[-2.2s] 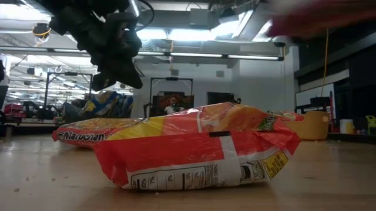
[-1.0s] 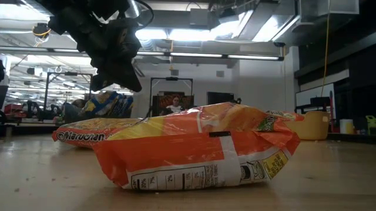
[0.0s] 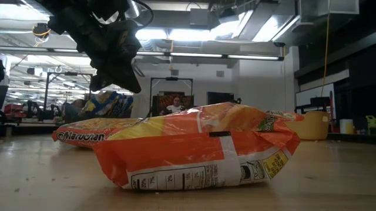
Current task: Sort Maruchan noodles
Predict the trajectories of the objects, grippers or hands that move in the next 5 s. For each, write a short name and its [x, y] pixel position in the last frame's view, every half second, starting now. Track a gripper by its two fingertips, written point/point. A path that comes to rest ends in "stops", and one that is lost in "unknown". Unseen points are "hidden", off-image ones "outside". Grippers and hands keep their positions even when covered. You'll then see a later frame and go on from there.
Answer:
robot's left gripper: [139, 92]/[139, 92] [140, 92]/[140, 92] [140, 92]/[140, 92] [140, 92]/[140, 92] [141, 92]/[141, 92] [139, 93]/[139, 93] [139, 93]/[139, 93] [112, 85]/[112, 85] [86, 128]/[86, 128] [86, 132]/[86, 132] [102, 101]/[102, 101]
robot's right gripper: outside outside outside outside outside outside outside [218, 29]/[219, 40] [167, 64]/[176, 82] [169, 81]/[182, 96] [169, 80]/[181, 95]

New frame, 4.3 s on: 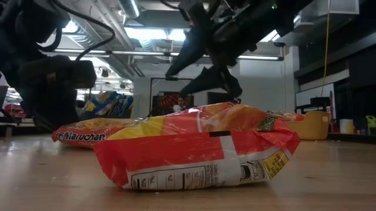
orange Maruchan ramen packet: [105, 132] [106, 132] [108, 131] [109, 130] [114, 127] [119, 125] [123, 122] [139, 115] [216, 78] [256, 88] [278, 96]
robot's left gripper: [83, 144]/[83, 144] [102, 99]/[102, 99] [99, 130]/[99, 130] [92, 143]/[92, 143] [90, 146]/[90, 146] [101, 142]/[101, 142] [106, 135]/[106, 135] [109, 90]/[109, 90] [121, 51]/[121, 51] [129, 57]/[129, 57] [130, 59]/[130, 59]
robot's right gripper: [167, 77]/[179, 93] [169, 80]/[181, 95] [169, 80]/[182, 96] [164, 99]/[182, 120] [154, 93]/[176, 120] [130, 104]/[154, 134] [132, 116]/[143, 130] [142, 107]/[151, 117] [212, 72]/[217, 79] [255, 84]/[260, 90] [276, 90]/[281, 95]

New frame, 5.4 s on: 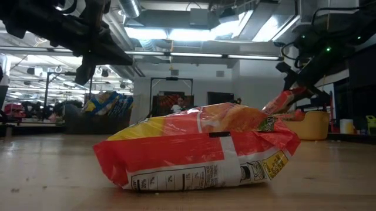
orange Maruchan ramen packet: [197, 148] [197, 148] [197, 148] [197, 148] [197, 148] [197, 148] [197, 148] [200, 145] [206, 142] [208, 142] [207, 139]
robot's left gripper: [133, 62]/[133, 62] [133, 62]/[133, 62] [133, 62]/[133, 62] [133, 43]/[133, 42] [148, 45]/[148, 45] [119, 136]/[119, 136] [134, 124]/[134, 124] [140, 142]/[140, 142] [134, 173]/[134, 173] [133, 176]/[133, 176] [132, 177]/[132, 177]
robot's right gripper: [281, 99]/[287, 104] [276, 91]/[287, 101] [291, 90]/[304, 98] [273, 68]/[281, 80] [260, 59]/[268, 76] [269, 76]/[282, 98] [263, 85]/[280, 112] [248, 82]/[266, 111] [267, 88]/[287, 121] [226, 108]/[252, 145] [193, 116]/[223, 163]

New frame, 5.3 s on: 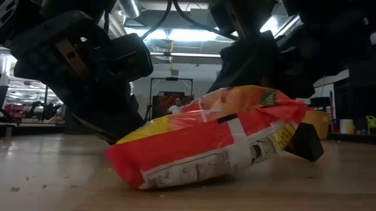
orange Maruchan ramen packet: [207, 137] [202, 113] [196, 90] [250, 81] [303, 73] [312, 79] [318, 89] [313, 100] [314, 105] [312, 106] [311, 110]
robot's left gripper: [146, 169]/[146, 169] [153, 120]/[153, 120] [149, 32]/[149, 32] [148, 14]/[148, 14] [147, 18]/[147, 18] [145, 20]/[145, 20] [143, 25]/[143, 25] [142, 29]/[142, 28] [142, 28]/[142, 28] [143, 26]/[143, 26] [145, 26]/[145, 26]
robot's right gripper: [197, 124]/[214, 151] [200, 128]/[202, 131] [188, 78]/[189, 81] [242, 64]/[243, 65] [299, 64]/[301, 65] [324, 68]/[325, 69] [320, 78]/[321, 78] [315, 89]/[318, 89] [309, 88]/[321, 90] [306, 86]/[317, 87] [315, 99]/[322, 98]

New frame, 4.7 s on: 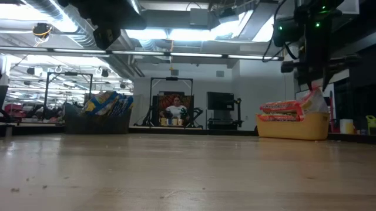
orange Maruchan ramen packet: [313, 106] [310, 113] stops
robot's left gripper: [145, 26]/[145, 26] [146, 27]/[146, 27] [146, 20]/[146, 20] outside outside outside outside outside outside stops
robot's right gripper: [310, 91]/[321, 91] [307, 101]/[314, 101] [313, 104]/[319, 104] [304, 88]/[311, 88] [270, 44]/[273, 47] outside outside/[287, 0] [303, 16]/[299, 23] [294, 54]/[292, 59] stops

